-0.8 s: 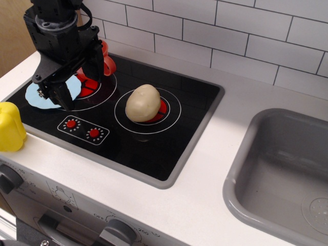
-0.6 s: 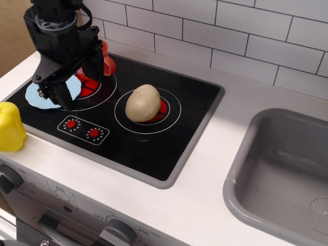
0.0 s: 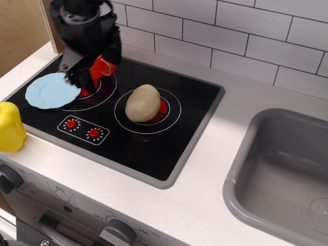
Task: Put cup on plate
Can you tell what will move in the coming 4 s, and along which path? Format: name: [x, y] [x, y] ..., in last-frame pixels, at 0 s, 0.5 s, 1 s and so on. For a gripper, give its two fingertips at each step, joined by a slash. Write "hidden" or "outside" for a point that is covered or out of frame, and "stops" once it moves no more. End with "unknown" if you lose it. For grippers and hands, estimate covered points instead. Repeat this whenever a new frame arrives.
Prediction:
red cup: [91, 60] [90, 60] [88, 59] [86, 57] [85, 56] [67, 49] [47, 57] [42, 74] [44, 79]
black gripper: [92, 93]/[116, 65] [98, 79]/[122, 54] [101, 80]/[120, 62] [103, 82]/[118, 69] [106, 83]/[116, 77] [91, 74]/[102, 66] [71, 80]/[83, 73] [64, 97]/[76, 90] [63, 105]/[84, 91]

